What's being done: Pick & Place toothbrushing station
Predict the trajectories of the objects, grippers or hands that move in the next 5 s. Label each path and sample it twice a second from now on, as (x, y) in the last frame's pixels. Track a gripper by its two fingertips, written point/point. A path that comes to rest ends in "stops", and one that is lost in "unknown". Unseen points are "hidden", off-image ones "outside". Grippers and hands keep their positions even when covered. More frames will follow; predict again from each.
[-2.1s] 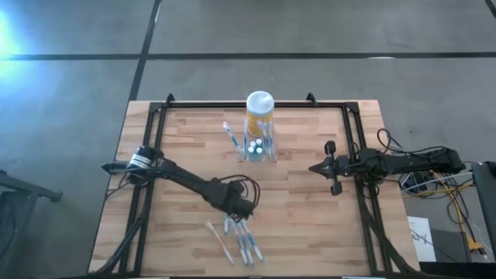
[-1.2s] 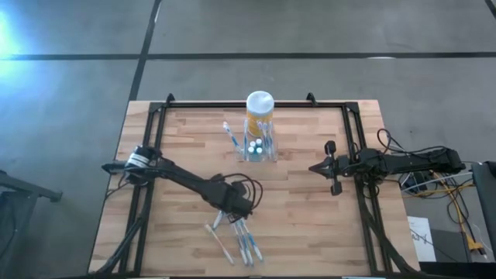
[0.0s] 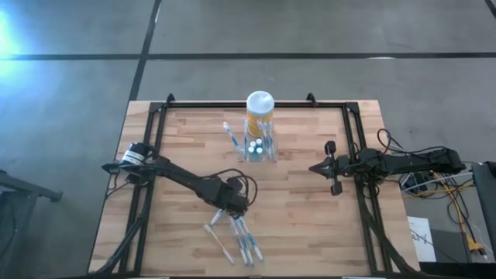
blue and white toothbrush: (223, 207) (221, 204) (224, 188) (228, 174) (233, 160) (237, 146) (239, 142) (237, 142) (237, 143) (239, 144) (241, 142)
robot's left gripper: (227, 196)/(234, 203) (229, 199)/(230, 201) (231, 181)/(231, 181) (222, 165)/(222, 165) (225, 157)/(225, 157) (240, 143)/(240, 143) (239, 134)/(239, 134) (236, 140)/(236, 140) (234, 143)/(235, 143) (235, 145)/(239, 151) (223, 163)/(223, 170)

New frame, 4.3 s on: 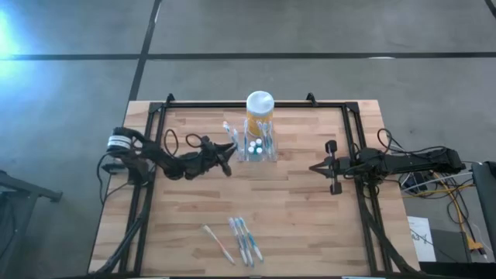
robot's left gripper: (234, 144)/(237, 147) (234, 163)/(234, 172) (211, 163)/(211, 163) (211, 168)/(211, 168) (205, 171)/(205, 171) stops
robot's right gripper: (309, 168)/(309, 168) (309, 169)/(309, 169) (309, 169)/(309, 169) (309, 166)/(309, 166) (310, 158)/(310, 158) (310, 158)/(310, 158) (310, 158)/(310, 158) (311, 159)/(311, 158) (305, 162)/(305, 162) (300, 166)/(300, 166) (297, 167)/(297, 167)

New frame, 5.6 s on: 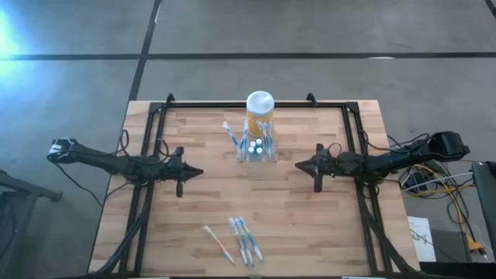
teal and white toothbrush: (251, 239) (251, 239) (251, 239) (251, 239) (251, 239) (251, 239) (250, 239) (245, 241) (250, 234) (285, 217) (310, 200)
robot's left gripper: (203, 173)/(203, 173) (203, 174)/(203, 174) (203, 175)/(203, 175) (202, 182)/(202, 182) (201, 183)/(201, 184) (201, 183)/(201, 184) (201, 184)/(201, 184) (201, 185)/(201, 186) (200, 186)/(200, 186) (197, 183)/(197, 184) (198, 170)/(198, 170)
robot's right gripper: (295, 165)/(295, 165) (282, 172)/(282, 171) (253, 210)/(253, 210) (246, 232)/(250, 227) (248, 243)/(254, 234) (250, 242)/(256, 232) (255, 237)/(258, 232) (254, 228)/(254, 227) (245, 234)/(245, 233) (276, 214)/(276, 214) (307, 199)/(307, 198)

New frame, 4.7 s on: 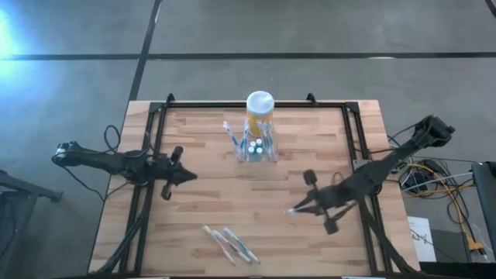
teal and white toothbrush: (305, 208) (313, 195) (319, 183) (319, 184) (318, 185) (319, 183) (319, 178) (320, 173) (304, 160) (279, 143) (266, 139)
robot's left gripper: (199, 179)/(198, 180) (198, 165)/(198, 166) stops
robot's right gripper: (292, 212)/(292, 211) (312, 192)/(311, 191) (316, 184)/(316, 184) (316, 184)/(316, 184) (316, 186)/(316, 186) (316, 187)/(316, 187) (316, 187)/(316, 187) (317, 175)/(317, 174) (303, 160)/(303, 160) (279, 142)/(279, 141) (266, 134)/(266, 134)

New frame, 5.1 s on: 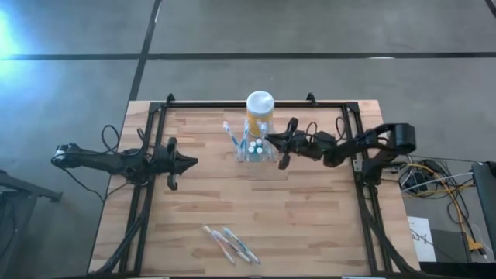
robot's left gripper: (200, 162)/(200, 163) (200, 162)/(200, 163) (200, 162)/(200, 163) (200, 162)/(200, 163) (200, 163)/(200, 164) (200, 164)/(200, 165) (200, 165)/(200, 166) (200, 166)/(200, 167) (207, 183)/(207, 184) (211, 217)/(209, 221) (210, 232)/(208, 239)
robot's right gripper: (266, 135)/(266, 135) (267, 138)/(267, 138) (268, 138)/(268, 138) (267, 141)/(267, 140) (266, 144)/(267, 141) (278, 140)/(279, 134) (311, 150)/(311, 150) (317, 158)/(317, 158) (314, 160)/(314, 160) stops

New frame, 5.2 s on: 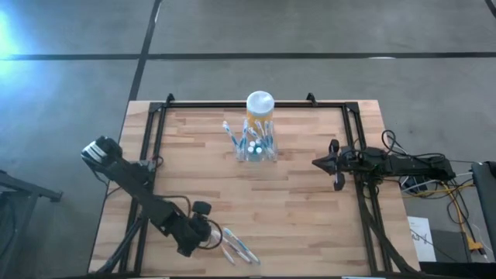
orange and white toothbrush: (219, 244) (220, 244) (218, 239) (217, 228) (218, 215) (224, 192) (234, 166) (238, 163) (239, 161) (242, 158) (245, 156)
purple and white toothbrush: (232, 246) (232, 246) (235, 240) (237, 236) stops
blue and white toothbrush: (242, 246) (242, 246) (248, 236) (251, 230) stops
robot's left gripper: (210, 231)/(207, 239) (210, 230)/(205, 239) (206, 232)/(205, 234) (200, 224)/(200, 224) (201, 210)/(201, 210) (209, 183)/(209, 183) (220, 153)/(220, 153) (226, 154)/(226, 154) (226, 154)/(226, 154) (225, 160)/(224, 161) (211, 186)/(211, 190)
robot's right gripper: (312, 163)/(312, 162) (312, 158)/(312, 158) (312, 158)/(312, 158) (313, 158)/(313, 158) (314, 155)/(314, 155) (303, 156)/(303, 156) (276, 166)/(276, 160) (246, 170)/(246, 160) (237, 172)/(237, 165) (239, 169)/(239, 168) (246, 171)/(246, 170)

